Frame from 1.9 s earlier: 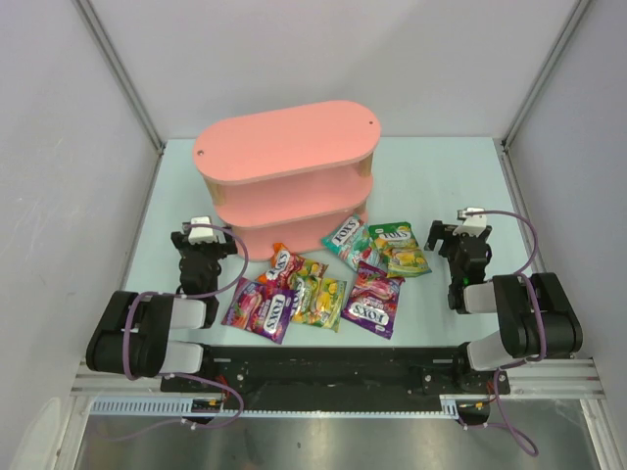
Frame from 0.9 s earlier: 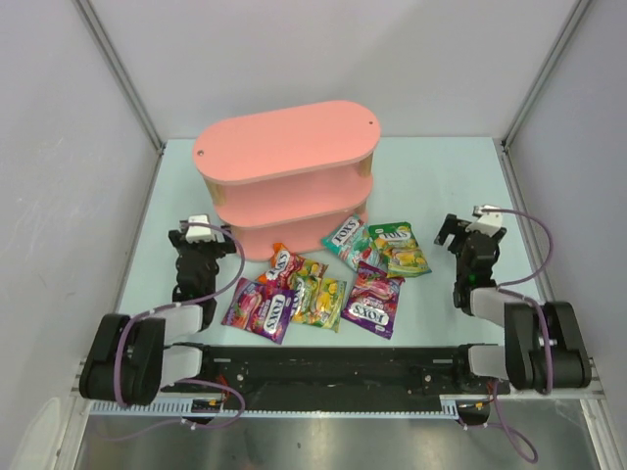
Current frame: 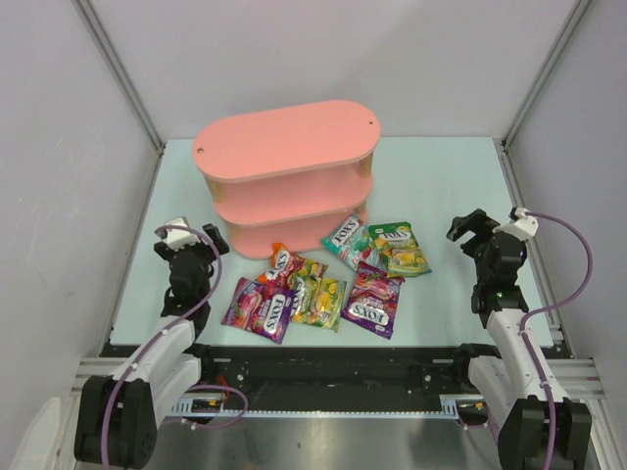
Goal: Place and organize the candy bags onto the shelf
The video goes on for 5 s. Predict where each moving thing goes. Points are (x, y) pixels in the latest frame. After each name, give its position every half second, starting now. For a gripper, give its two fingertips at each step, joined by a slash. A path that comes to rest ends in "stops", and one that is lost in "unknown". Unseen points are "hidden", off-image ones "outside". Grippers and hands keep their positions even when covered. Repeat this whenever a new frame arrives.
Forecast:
robot's left gripper: (183, 239)/(215, 227) (195, 232)/(224, 220) (197, 221)/(225, 208) (206, 243)/(231, 228) (211, 253)/(236, 241) (215, 256)/(241, 246) stops
robot's right gripper: (457, 219)/(484, 235) (448, 225)/(475, 240) (445, 227)/(473, 241) (446, 227)/(470, 243) (415, 231)/(441, 241) (349, 268)/(376, 254) (332, 287)/(350, 265) (324, 291)/(339, 271) (325, 295)/(338, 277) (332, 291)/(332, 290) (336, 288)/(336, 288)

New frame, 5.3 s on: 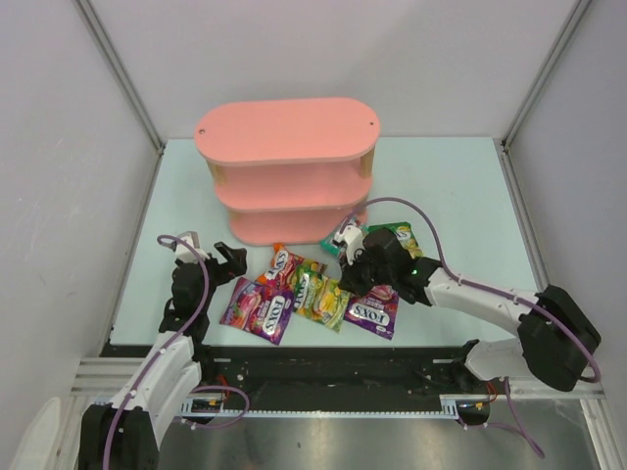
green and yellow candy bag: (321, 299) (303, 275) (268, 231) (226, 179) (242, 184) (265, 186) (269, 184) (266, 185) (270, 184) stops
robot's right gripper: (339, 285)/(339, 285) (322, 267)/(322, 267) (289, 220)/(289, 220) (249, 177)/(249, 177) (264, 215)/(264, 215) (283, 183)/(283, 183) (283, 178)/(283, 178) (281, 185)/(281, 185) (281, 188)/(302, 184) (365, 203)/(389, 206) (424, 242)/(442, 258)

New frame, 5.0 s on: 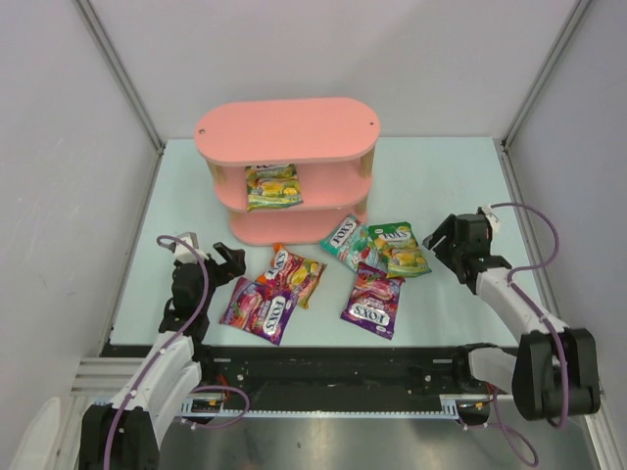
green and yellow candy bag: (400, 250) (400, 250) (398, 249) (392, 248) (385, 244) (373, 235) (344, 223) (333, 197) (333, 180) (328, 177) (321, 176)
robot's right gripper: (426, 240)/(444, 256) (413, 245)/(431, 259) (405, 246)/(420, 257) (402, 261)/(410, 266) (409, 254)/(409, 254) (385, 240)/(385, 240) (360, 234)/(360, 234) (353, 197)/(353, 197) (347, 175)/(347, 175) (344, 170)/(344, 170) (339, 168)/(339, 168)

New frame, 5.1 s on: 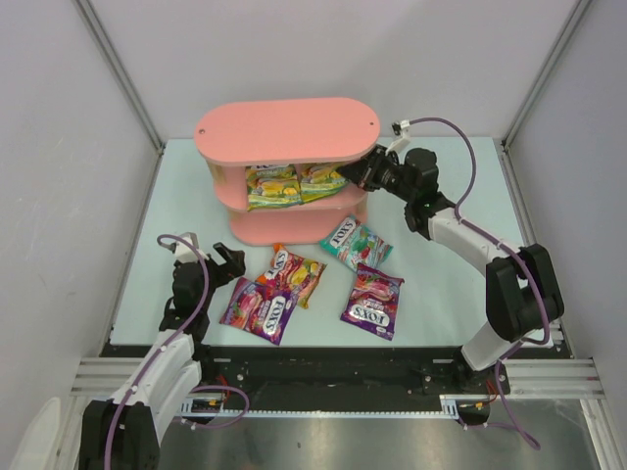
teal candy bag: (357, 244) (357, 244) (357, 244) (357, 244) (357, 244) (357, 244) (357, 244) (356, 244) (350, 247) (347, 252) (347, 257)
robot's right gripper: (338, 169)/(338, 169) (333, 172)/(333, 172) (332, 174)/(332, 174) (328, 175)/(339, 178) (338, 185)/(358, 186) (388, 214)/(407, 220) (376, 228)/(390, 233) (371, 224)/(385, 226) (364, 237)/(378, 238) (354, 251)/(368, 249) (363, 266)/(367, 266)

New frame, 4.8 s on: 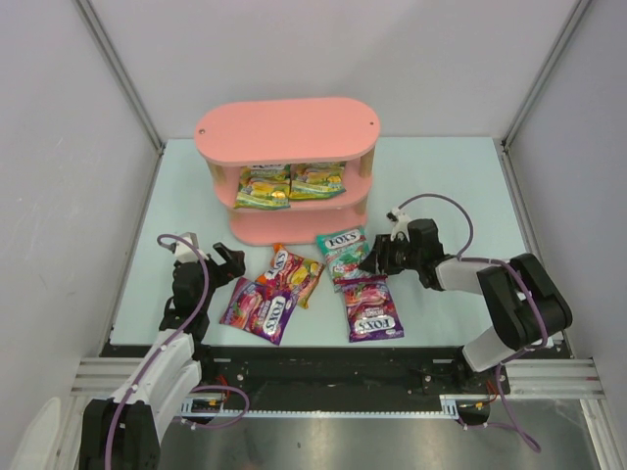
teal candy bag: (347, 257) (349, 258) (353, 243) (338, 245) (324, 266) (287, 204) (265, 137) (268, 109) (265, 116) (262, 123) (263, 125)
robot's right gripper: (359, 266)/(370, 264) (366, 265)/(366, 265) (366, 252)/(366, 252) (352, 251)/(352, 251) (344, 277)/(344, 277) (311, 219)/(311, 219) (270, 130)/(270, 130) (280, 109)/(280, 109) (276, 124)/(276, 124) (274, 124)/(274, 124) (268, 126)/(282, 124)

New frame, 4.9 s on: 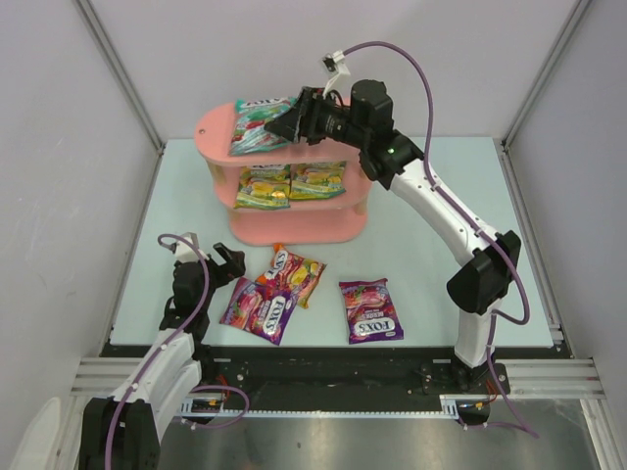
orange candy bag: (293, 275) (293, 275) (293, 275) (293, 275) (293, 275) (292, 275) (291, 275) (289, 273) (292, 289) (308, 257) (316, 138)
robot's right gripper: (267, 126)/(281, 124) (322, 160)/(342, 150) (321, 267)/(337, 249) (309, 267)/(323, 248) (307, 263)/(318, 242) (308, 275)/(317, 255) (305, 277)/(314, 258) (304, 268)/(304, 268) (304, 285)/(304, 285) (327, 266)/(327, 266) (341, 144)/(341, 144)

